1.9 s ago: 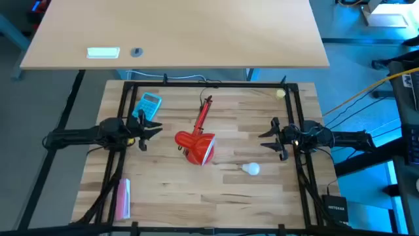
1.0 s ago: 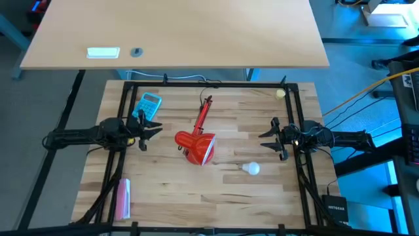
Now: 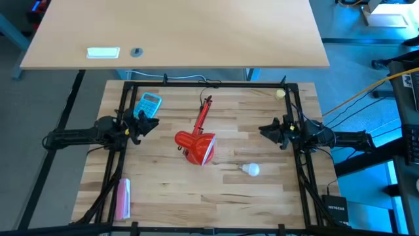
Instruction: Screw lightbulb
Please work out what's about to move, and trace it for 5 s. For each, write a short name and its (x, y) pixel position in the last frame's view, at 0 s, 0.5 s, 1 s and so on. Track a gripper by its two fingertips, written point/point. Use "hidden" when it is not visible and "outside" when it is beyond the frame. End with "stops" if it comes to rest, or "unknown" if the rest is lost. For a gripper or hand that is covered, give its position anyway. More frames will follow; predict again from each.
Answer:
white lightbulb: (250, 169) (250, 168) (251, 166) (251, 167) (251, 168) (251, 167) (250, 167) (248, 167) (245, 167) (243, 168) (241, 168)
robot's left gripper: (160, 121)/(159, 124) (162, 135)/(161, 137) (165, 167)/(165, 167) (178, 166)/(178, 166) (183, 162)/(182, 168) (182, 163)/(181, 170) (183, 162)/(182, 168) (183, 159)/(183, 165) stops
robot's right gripper: (260, 132)/(259, 128) (270, 140)/(266, 134) (262, 164)/(261, 158) (254, 164)/(254, 157) (258, 171)/(259, 159) (257, 169)/(258, 157) (254, 169)/(255, 157) (251, 174)/(252, 162) (247, 173)/(248, 161) (241, 175)/(243, 162) (238, 173)/(241, 161)

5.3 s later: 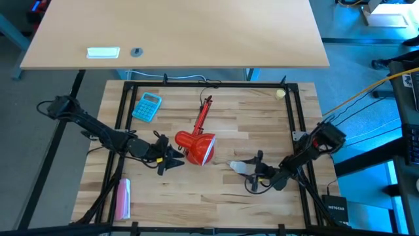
white lightbulb: (240, 168) (244, 159) (248, 150) (247, 150) (246, 152) (237, 155) (216, 152) (209, 151) (207, 152) stops
robot's left gripper: (184, 156)/(184, 163) (173, 154)/(171, 160) (171, 129)/(167, 140) (182, 127)/(178, 141) (192, 133)/(189, 146) (192, 136)/(189, 146) (191, 137)/(186, 146) (191, 136)/(186, 145) (191, 135)/(187, 144) (191, 137)/(187, 145) (190, 138)/(185, 146)
robot's right gripper: (238, 172)/(240, 162) (242, 166)/(244, 156) (248, 157)/(250, 147) (247, 157)/(249, 146) (247, 160)/(248, 148) (239, 164)/(241, 151) (215, 158)/(218, 146) (206, 155)/(208, 143) (208, 156)/(210, 145) (213, 152)/(212, 148) (211, 155)/(209, 153)

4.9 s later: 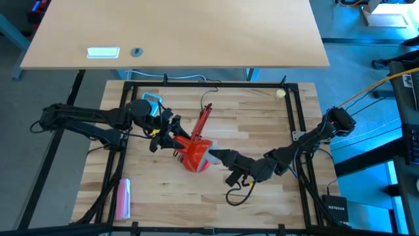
white lightbulb: (206, 154) (202, 154) stops
robot's left gripper: (190, 139)/(184, 146) (189, 139)/(185, 146) (191, 138)/(186, 146) (193, 142)/(188, 150) (194, 141)/(190, 148) (190, 138)/(185, 147) (182, 137)/(176, 149) (187, 141)/(182, 151) (188, 142)/(183, 153) stops
robot's right gripper: (212, 153)/(210, 152) (203, 151)/(201, 149) (202, 152)/(200, 148) (201, 154)/(200, 147) (197, 156)/(199, 145) (197, 155)/(199, 144) (197, 155)/(199, 144) (197, 155)/(199, 144) (196, 156)/(200, 144) (194, 158)/(199, 148) (191, 159)/(195, 156)

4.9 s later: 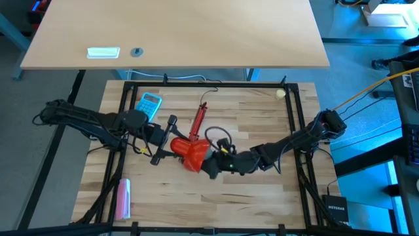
robot's right gripper: (192, 159)/(196, 156) (192, 161)/(195, 157) (195, 167)/(199, 156) (213, 164)/(216, 151) (219, 154)/(220, 139) (212, 154)/(211, 143) (206, 154)/(205, 144) (205, 151)/(204, 143) (203, 152)/(204, 143) (202, 153)/(204, 144) (210, 156)/(212, 139)

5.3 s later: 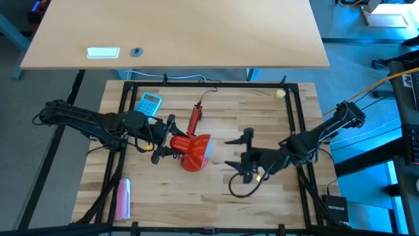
robot's right gripper: (225, 161)/(225, 142) (213, 155)/(215, 140) (206, 156)/(206, 145) (201, 152)/(202, 144) (201, 154)/(202, 145) (201, 157)/(202, 144) (203, 151)/(207, 138) (203, 160)/(204, 154) (199, 157)/(199, 151) (200, 155)/(200, 148) (199, 157)/(200, 146)

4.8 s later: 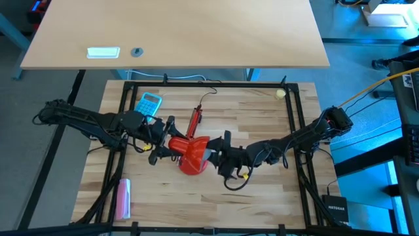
robot's right gripper: (199, 156)/(200, 147) (199, 160)/(200, 147) (207, 158)/(209, 142) (213, 167)/(212, 152) (209, 166)/(208, 159) (201, 158)/(201, 154) (199, 158)/(198, 154) (199, 159)/(198, 153) (198, 162)/(198, 151) (197, 160)/(199, 147) (209, 160)/(211, 141)

